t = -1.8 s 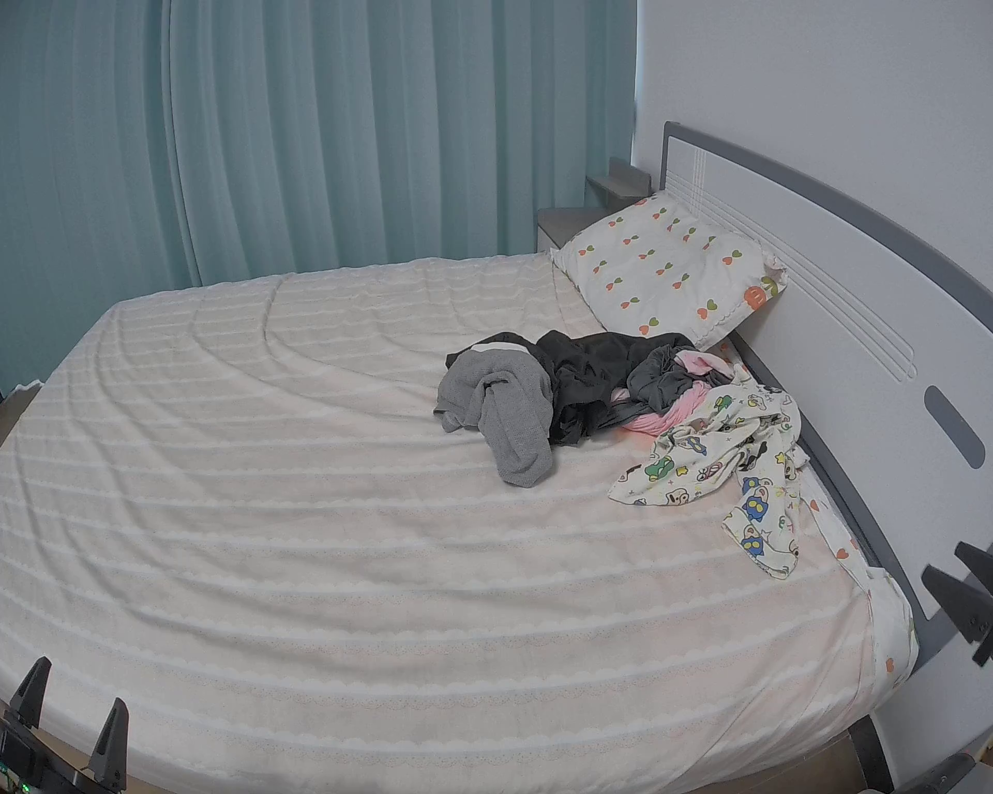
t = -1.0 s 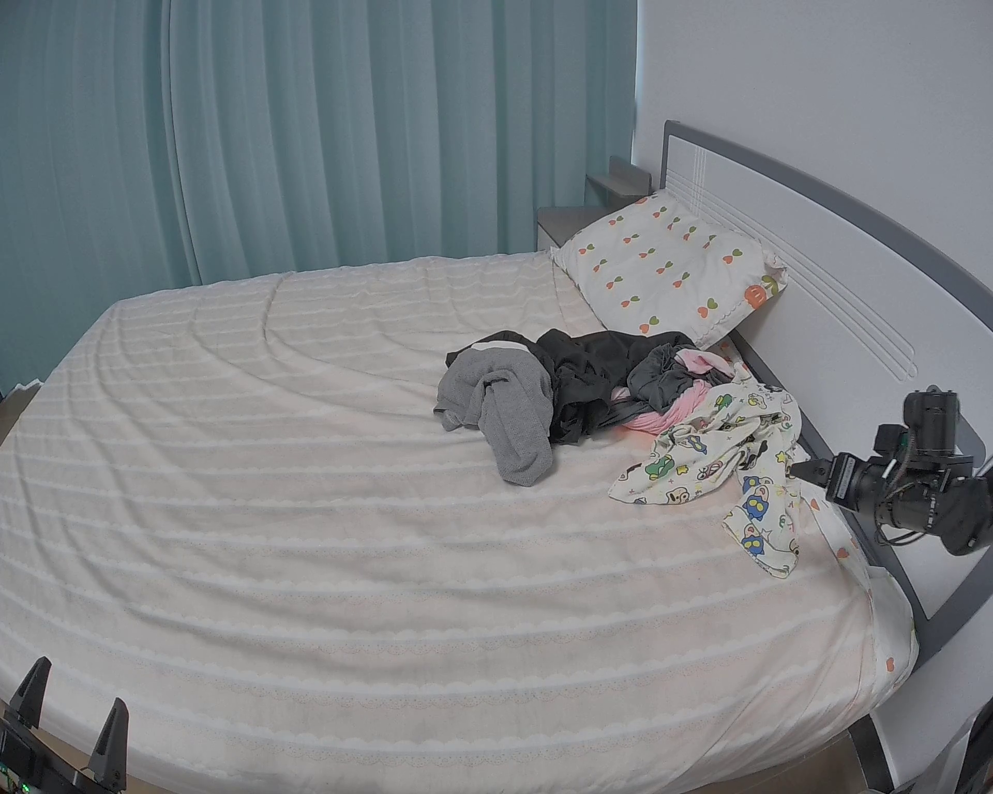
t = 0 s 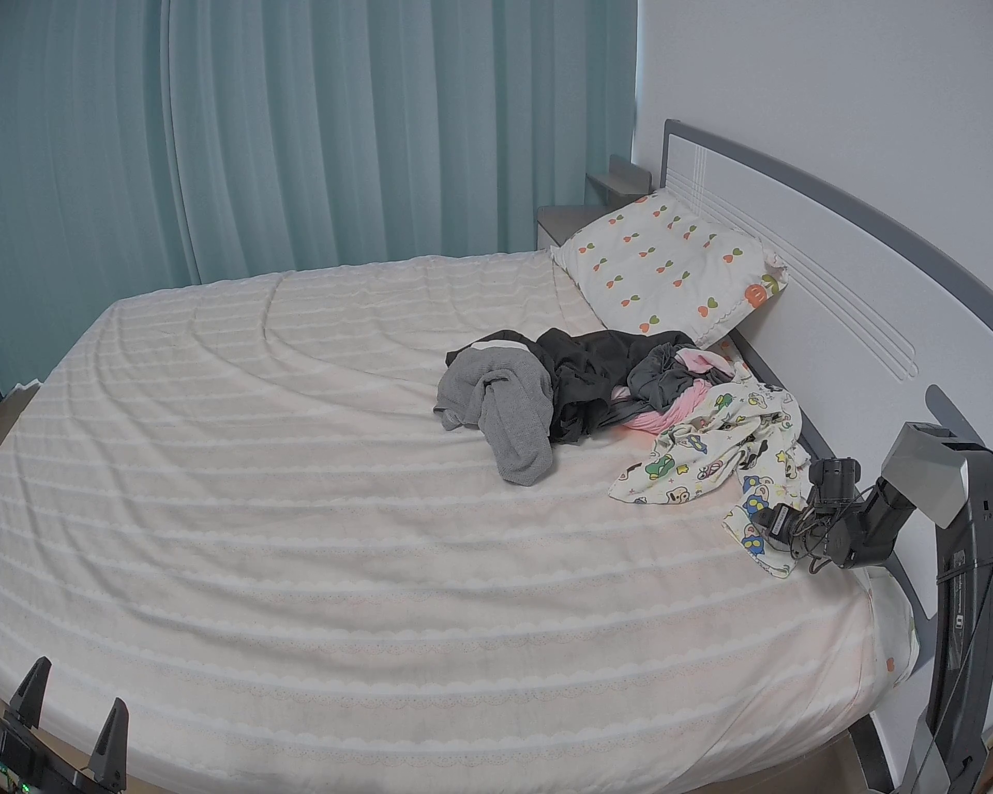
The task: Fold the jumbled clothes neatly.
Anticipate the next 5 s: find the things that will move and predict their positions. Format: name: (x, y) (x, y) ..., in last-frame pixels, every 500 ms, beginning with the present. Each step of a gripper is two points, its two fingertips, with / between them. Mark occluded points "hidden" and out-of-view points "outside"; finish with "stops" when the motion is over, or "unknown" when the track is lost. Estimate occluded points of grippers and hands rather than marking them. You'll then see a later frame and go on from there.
white cartoon-print shirt: (729, 462) (729, 462) (730, 463) (734, 468) (731, 483) (711, 507) (673, 519) (600, 503) (596, 497) (606, 521) (608, 548)
robot's left gripper: (50, 662)/(120, 701) (50, 662)/(120, 701) (50, 662)/(120, 701) (50, 662)/(120, 701) (50, 661)/(122, 702) (38, 641)/(99, 685) (123, 564)/(168, 622) (343, 623)/(406, 678) (417, 666)/(481, 714) (442, 696)/(504, 742) (448, 710)/(508, 749)
robot's right gripper: (755, 518)/(798, 539) (766, 535)/(769, 536) (770, 530)/(772, 531) (772, 539)/(774, 540) (767, 523)/(769, 525) (730, 493)/(732, 494) (673, 381)/(674, 382) (607, 275)/(607, 280) (628, 263)/(627, 270) (643, 284)/(642, 292) (642, 365)/(640, 371)

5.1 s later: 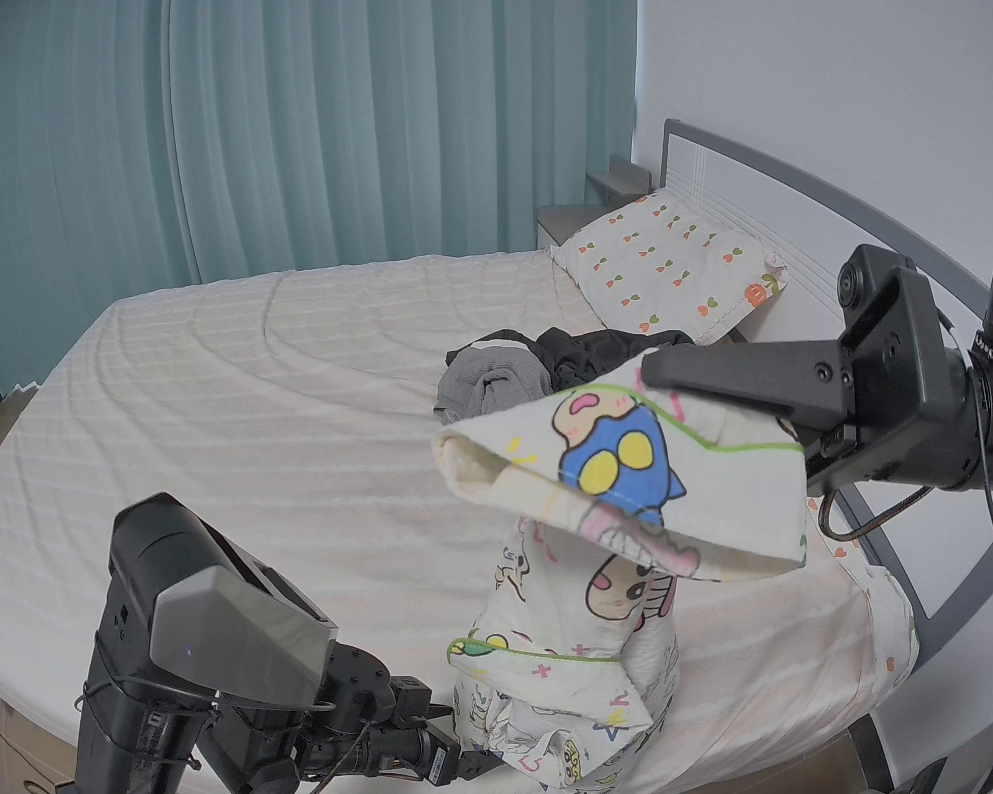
white cartoon-print shirt: (608, 554) (608, 558) (621, 555) (597, 597) (559, 501) (485, 483) (500, 526) (514, 540) (510, 534) (506, 528) (501, 523)
robot's left gripper: (449, 710)/(508, 748) (463, 717)/(490, 731) (448, 708)/(450, 710) (364, 551)/(368, 550) (280, 378)/(283, 377) (199, 304)/(202, 302) (247, 394)/(250, 392) (273, 412)/(277, 411) (268, 407)/(271, 405) (245, 387)/(248, 385) (225, 368)/(228, 366)
robot's right gripper: (645, 362)/(644, 368) (645, 372)/(644, 377) (674, 360)/(673, 365) (711, 403)/(712, 405) (733, 296)/(735, 297) (716, 316)/(718, 317) (731, 360)/(733, 361) (717, 372)/(719, 373) (708, 379)/(710, 380) (713, 372)/(715, 373) (721, 361)/(723, 362)

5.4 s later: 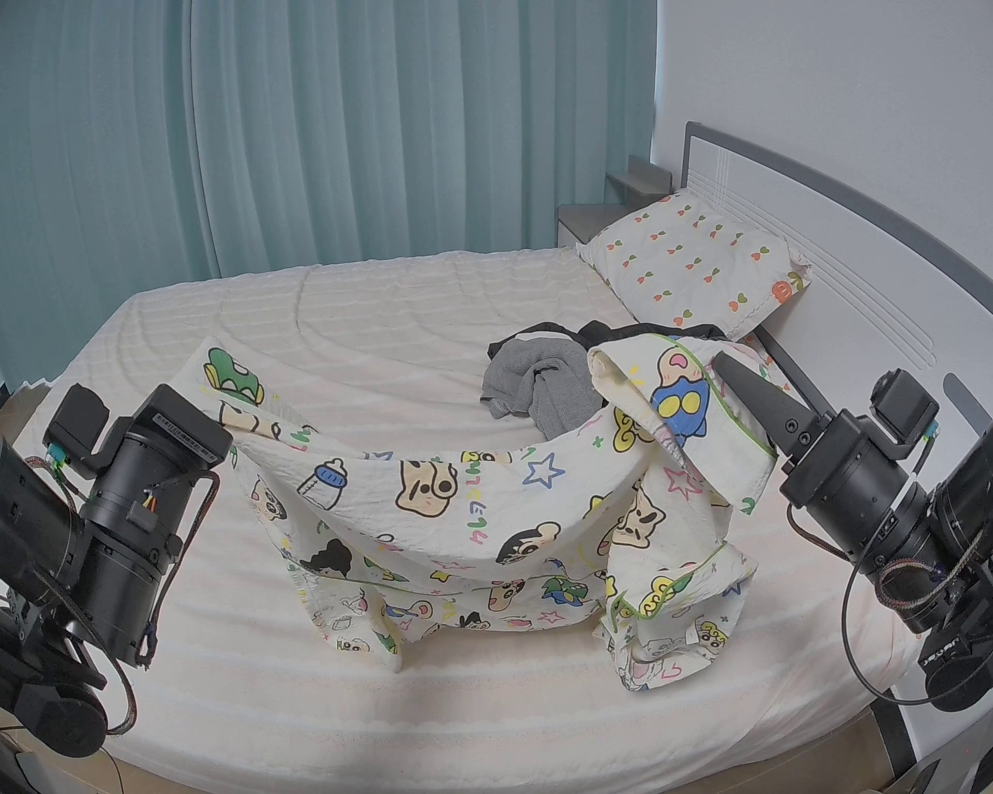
white cartoon-print shirt: (496, 520) (500, 523) (500, 524) (500, 527) (498, 529) (505, 552) (513, 575) (520, 599) (518, 576) (523, 554) (515, 574)
robot's left gripper: (209, 353)/(212, 350) (210, 358)/(213, 355) (210, 358)/(213, 356) (210, 358)/(213, 356) (209, 357)/(212, 355) (203, 367)/(206, 365) (169, 361)/(171, 359) (143, 375)/(145, 374) (182, 424)/(185, 422) (230, 402)/(234, 401) (280, 411)/(284, 410)
robot's right gripper: (721, 361)/(723, 362) (721, 361)/(723, 362) (721, 362)/(722, 363) (717, 364)/(718, 365) (720, 360)/(721, 361) (754, 354)/(755, 355) (811, 373)/(811, 373) (865, 371)/(863, 369) (795, 371)/(796, 371) (756, 328)/(758, 329) (706, 347)/(708, 348)

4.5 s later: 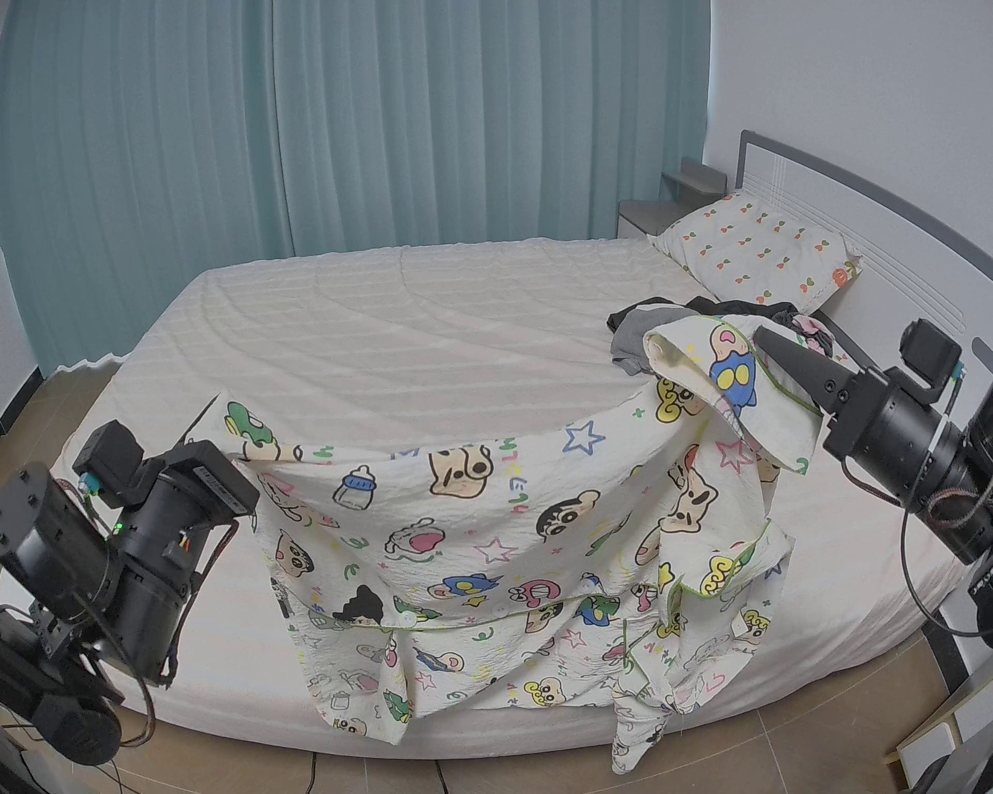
white cartoon-print shirt: (523, 554) (515, 574) (507, 599) (506, 612) (506, 625) stops
robot's left gripper: (230, 402)/(234, 401) (280, 411)/(284, 410) (313, 444)/(316, 443) (315, 464)/(350, 453) (292, 481)/(348, 461) (281, 489)/(335, 464) (266, 505)/(320, 471) (276, 551)/(315, 496) (275, 556)/(311, 500) (278, 565)/(315, 510) (274, 565)/(311, 510)
robot's right gripper: (756, 328)/(758, 329) (706, 347)/(708, 348) (660, 390)/(663, 391) (617, 416)/(652, 429) (623, 406)/(658, 445) (663, 415)/(698, 455) (687, 471)/(728, 503) (681, 567)/(723, 578) (663, 576)/(703, 586) (667, 578)/(690, 584) (684, 579)/(686, 580)

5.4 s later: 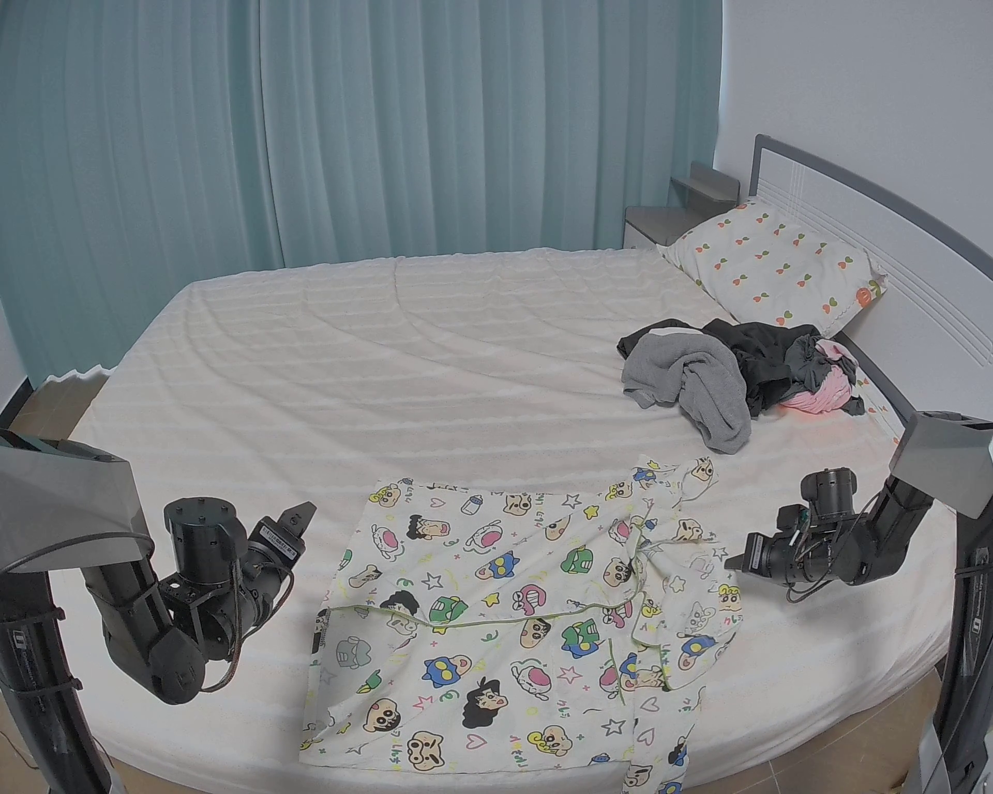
white cartoon-print shirt: (521, 623) (536, 623) (543, 623) stops
robot's left gripper: (273, 566)/(310, 511) (275, 572)/(315, 520) (282, 581)/(323, 530) (302, 617)/(348, 573) (308, 683)/(365, 654) (342, 678)/(363, 669) (333, 632)/(336, 631) (316, 663)/(331, 657) (312, 686)/(373, 667) (337, 673)/(340, 672) (326, 651)/(329, 650)
robot's right gripper: (732, 561)/(734, 562) (770, 558)/(772, 559) (795, 559)/(797, 559) (780, 549)/(819, 558) (771, 550)/(818, 561) stops

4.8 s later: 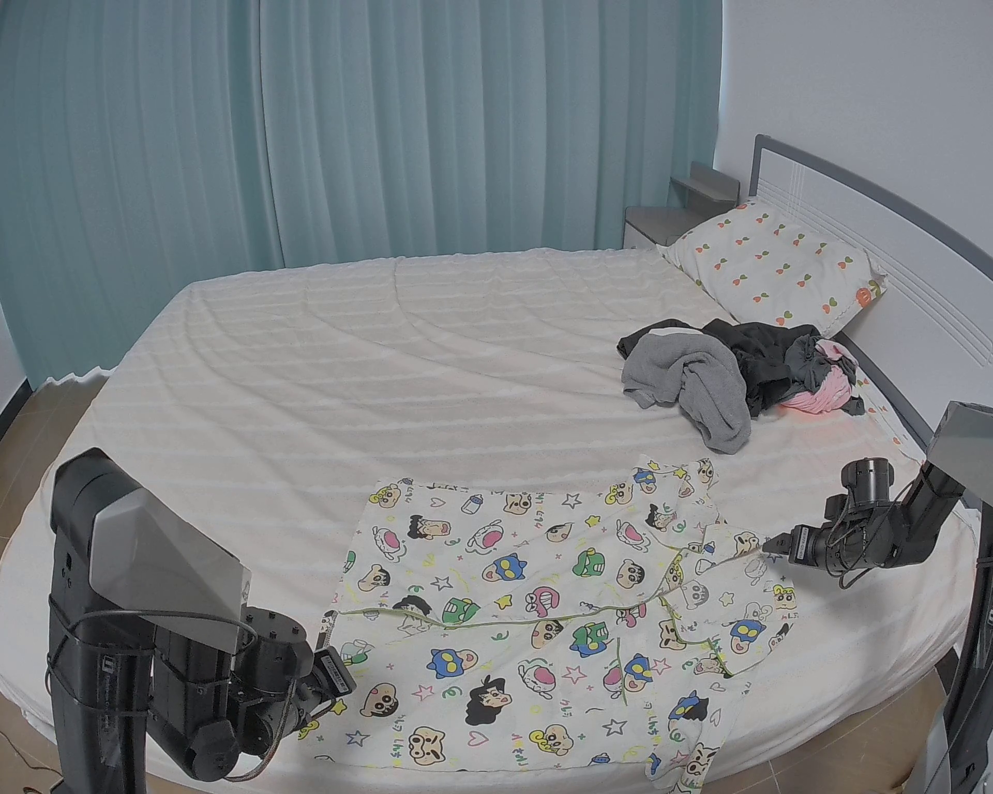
white cartoon-print shirt: (546, 623) (545, 622) (545, 620) (543, 617) (542, 613) (544, 586) (546, 560) stops
robot's left gripper: (327, 657)/(330, 656) (320, 631)/(323, 630) (313, 615)/(317, 613) (280, 627)/(335, 594) (300, 652)/(349, 615) (301, 657)/(351, 621) stops
robot's right gripper: (767, 547)/(814, 558) (766, 548)/(813, 558) (766, 548)/(813, 558) (765, 548)/(812, 559) (748, 600)/(792, 594) (712, 658)/(758, 640) (669, 654)/(722, 644) (662, 669)/(718, 657) (691, 660)/(693, 660) (723, 680)/(725, 679) (729, 678)/(731, 677)

